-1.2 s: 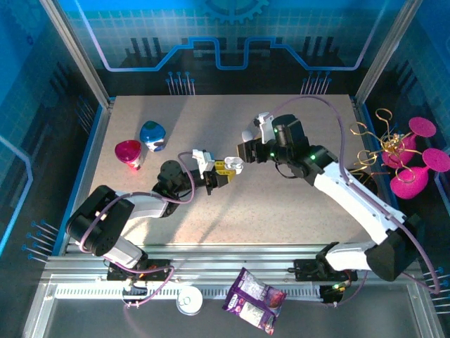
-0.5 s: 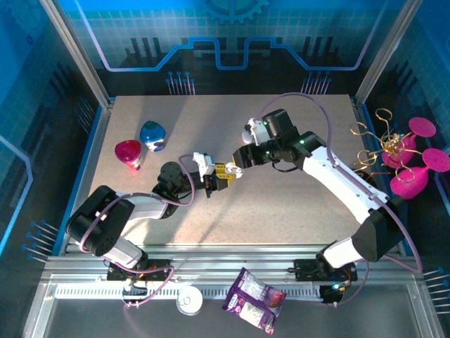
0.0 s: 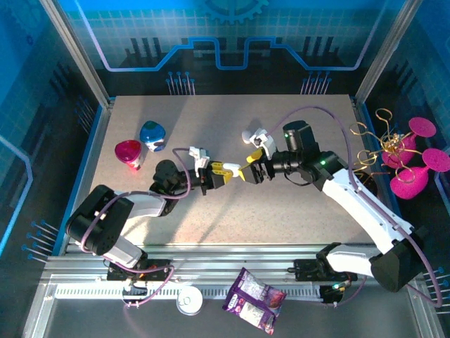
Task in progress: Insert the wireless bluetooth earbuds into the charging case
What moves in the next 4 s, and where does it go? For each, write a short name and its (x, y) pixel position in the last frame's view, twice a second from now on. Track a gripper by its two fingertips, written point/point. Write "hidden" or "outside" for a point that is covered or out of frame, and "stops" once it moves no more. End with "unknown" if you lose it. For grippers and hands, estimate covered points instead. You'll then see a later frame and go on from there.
white earbud charging case: (232, 170) (233, 170) (238, 172) (244, 174) (249, 175) (250, 174) stops
robot's left gripper: (231, 169)/(232, 173) (233, 171)/(233, 175) (233, 171)/(233, 175) (221, 162)/(228, 179) (215, 170)/(227, 191) (197, 162)/(216, 177) (156, 158)/(181, 163) (150, 161)/(173, 162) (149, 157)/(172, 158)
robot's right gripper: (240, 171)/(248, 161) (235, 174)/(237, 166) (236, 173)/(237, 170) (246, 162)/(248, 161) (250, 174)/(253, 174) (255, 163)/(272, 163) (286, 162)/(311, 158) stops

